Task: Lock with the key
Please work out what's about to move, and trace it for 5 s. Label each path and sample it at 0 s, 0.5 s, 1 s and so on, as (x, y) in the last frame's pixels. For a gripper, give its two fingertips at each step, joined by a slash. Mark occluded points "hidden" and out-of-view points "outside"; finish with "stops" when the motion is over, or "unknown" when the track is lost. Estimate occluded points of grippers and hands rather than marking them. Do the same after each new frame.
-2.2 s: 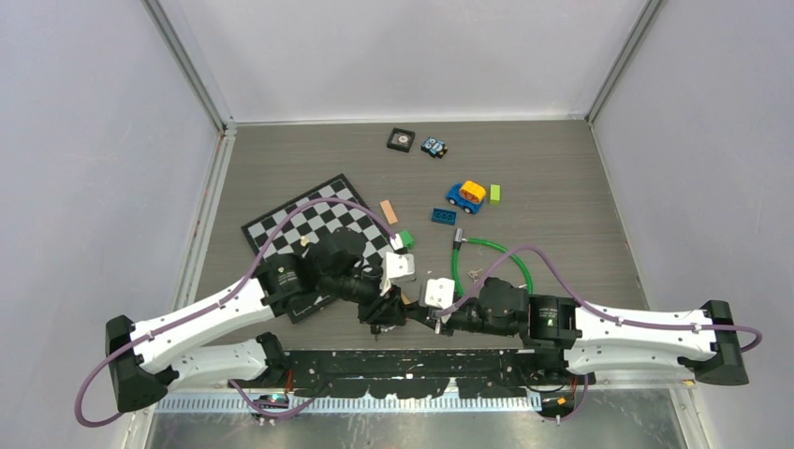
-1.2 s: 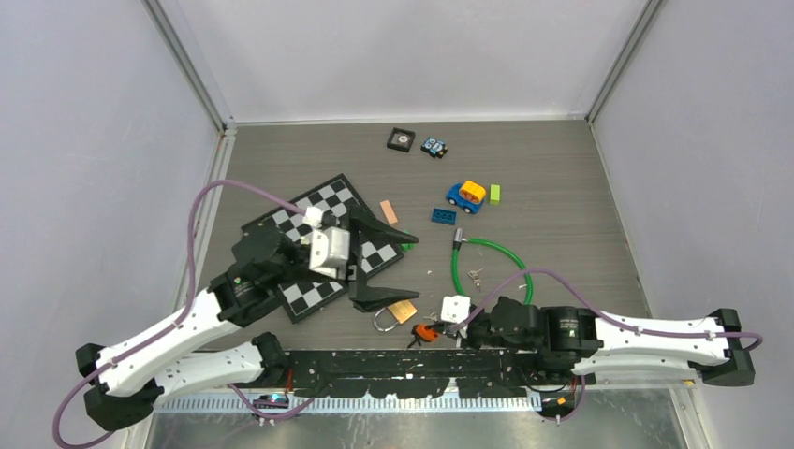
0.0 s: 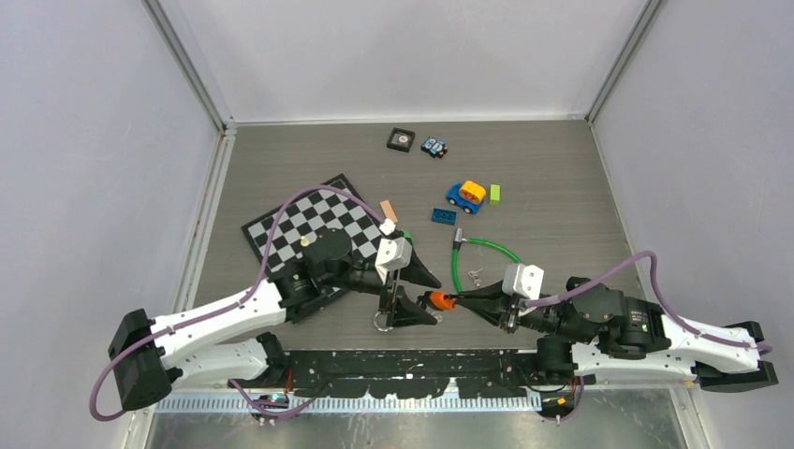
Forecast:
orange padlock: (443, 300) (444, 301) (444, 301) (440, 299) (435, 298) (427, 298) (423, 295) hidden hidden hidden (443, 329)
robot's left gripper: (440, 287)/(437, 320) (442, 293)/(439, 317) (442, 306)/(441, 313) (442, 302)/(441, 311) (437, 301)/(437, 311) (424, 298)/(425, 309) (426, 295)/(427, 306) (429, 286)/(431, 298) (430, 281)/(431, 294) (427, 288)/(426, 300) (398, 241)/(388, 310)
robot's right gripper: (455, 298)/(456, 295) (456, 299)/(457, 296) (457, 297)/(458, 293) (450, 293)/(451, 290) (439, 292)/(440, 290) (430, 297)/(431, 294) (425, 295)/(426, 292) (422, 289)/(424, 286) (419, 282)/(420, 279) (409, 291)/(410, 289) (436, 321)/(437, 318)

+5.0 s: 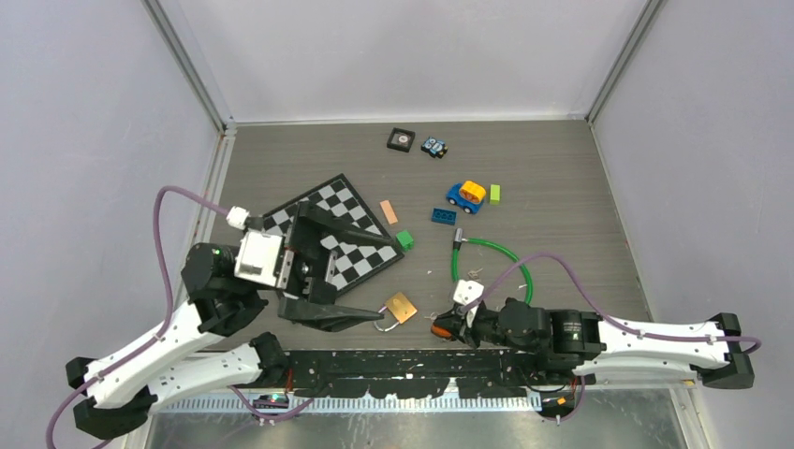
orange padlock: (443, 330) (441, 310) (442, 295) (442, 293) (441, 289) (441, 286) (443, 284) (440, 281) (435, 279) stops
black-headed keys: hidden (426, 318) (429, 306) (427, 303) (423, 295) hidden hidden hidden hidden hidden hidden
robot's left gripper: (398, 241)/(388, 310) (432, 260)/(426, 312) (441, 284)/(435, 323) (446, 284)/(440, 317) (452, 289)/(446, 319) (451, 284)/(450, 298) (449, 286)/(449, 296) (439, 285)/(440, 295) stops
robot's right gripper: (435, 321)/(436, 318) (440, 296)/(441, 293) (446, 287)/(447, 284) (447, 286)/(448, 283) (448, 281)/(449, 278) (452, 273)/(453, 270) (453, 275)/(455, 270) (463, 283)/(480, 255) (450, 275)/(463, 257) (450, 270)/(461, 255) (449, 268)/(453, 263)

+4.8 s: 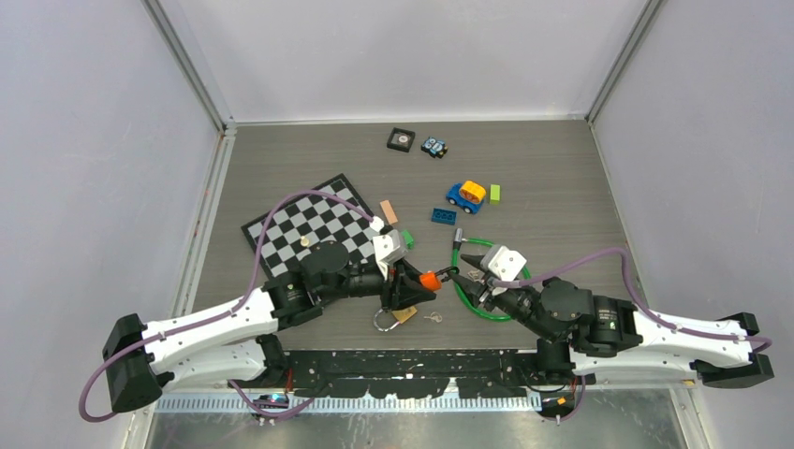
orange padlock: (434, 279) (432, 277) (428, 275) (418, 278) (410, 281) (407, 293) (417, 290) (432, 280) (442, 278) (444, 285) (444, 291)
black-headed keys: hidden hidden hidden hidden hidden hidden (404, 289) (412, 285) (421, 284) (423, 288) (422, 295)
robot's left gripper: (433, 284)/(435, 293) (432, 281)/(435, 290) (430, 278)/(433, 287) (418, 281)/(422, 290) (410, 284)/(414, 292) (406, 293)/(410, 302) (413, 273)/(421, 300) (402, 251)/(411, 296) (408, 263)/(415, 296) (413, 273)/(416, 302) (425, 277)/(425, 301)
robot's right gripper: (447, 271)/(459, 256) (449, 268)/(450, 266) (441, 267)/(443, 265) (430, 272)/(431, 270) (420, 277)/(422, 275) (414, 289)/(415, 287) (424, 289)/(426, 287) (450, 278)/(452, 276) (453, 282)/(454, 280) (469, 279)/(470, 277) (457, 290)/(458, 288)

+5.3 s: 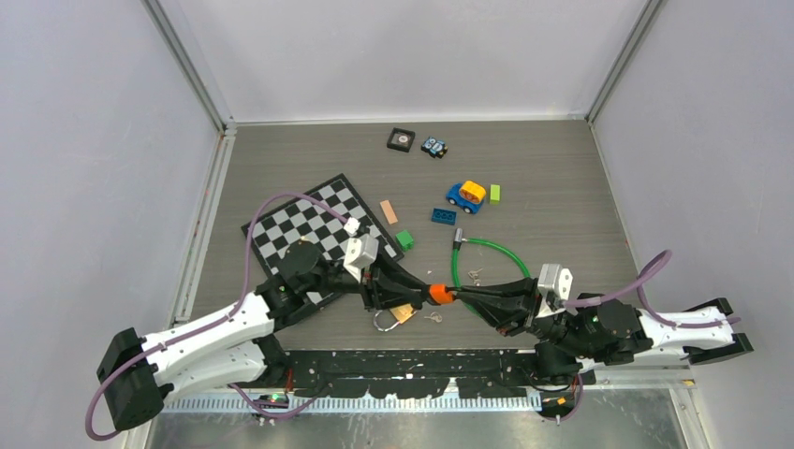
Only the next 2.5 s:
orange padlock: (442, 294) (447, 290) (464, 274) (455, 288) (455, 296) (455, 296)
black-headed keys: (422, 299) (417, 306) (404, 314) (425, 291) stops
robot's left gripper: (426, 287)/(425, 297) (425, 297)/(425, 298) (408, 299)/(408, 300) (429, 281)/(431, 282) (388, 255)/(419, 269) (327, 262)/(363, 260)
robot's right gripper: (457, 291)/(458, 289) (461, 290)/(462, 287) (483, 265)/(484, 263) (463, 277)/(465, 276) (450, 271)/(470, 269) (465, 258)/(493, 263)

